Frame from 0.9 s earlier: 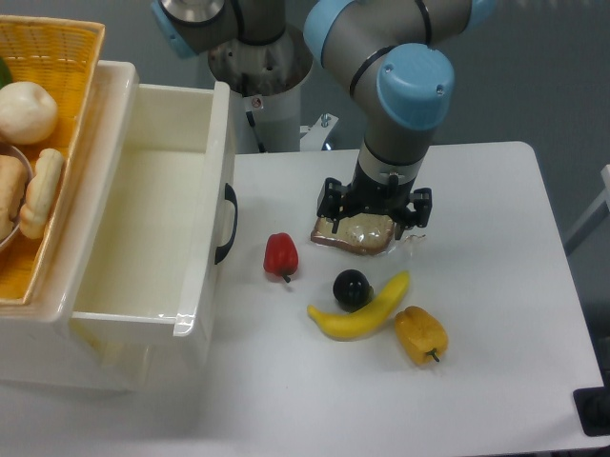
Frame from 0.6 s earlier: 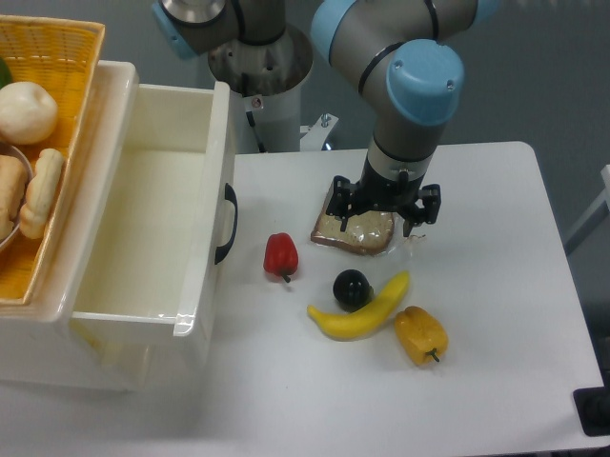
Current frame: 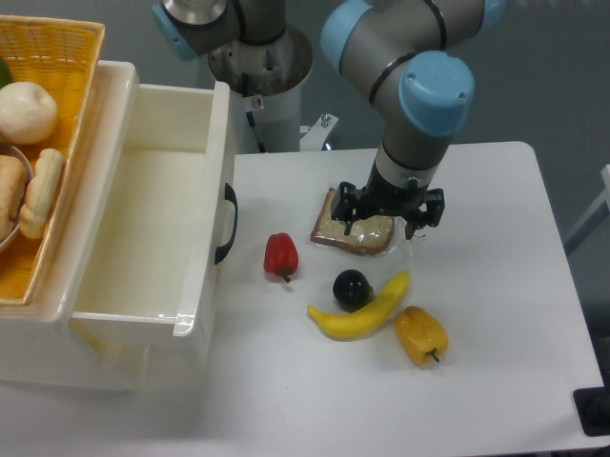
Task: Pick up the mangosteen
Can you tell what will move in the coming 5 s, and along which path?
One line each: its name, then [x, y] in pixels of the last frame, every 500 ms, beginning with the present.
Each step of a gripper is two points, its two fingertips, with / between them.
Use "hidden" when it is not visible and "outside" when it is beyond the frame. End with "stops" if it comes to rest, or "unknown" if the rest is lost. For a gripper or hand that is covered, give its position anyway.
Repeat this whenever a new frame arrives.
dark round mangosteen: [352, 289] [352, 289] [352, 289] [352, 289] [352, 289] [351, 289] [349, 290] [351, 292] [357, 285] [373, 260] [388, 235]
gripper: [404, 233]/[348, 229] [397, 246]/[345, 244] [379, 262]/[331, 262] [379, 278]/[332, 281] [376, 280]/[329, 285] [372, 281]/[326, 286] [371, 284]/[327, 288] [357, 286]/[342, 288] [363, 285]/[352, 285] [377, 265]/[366, 262] [396, 233]/[386, 228]

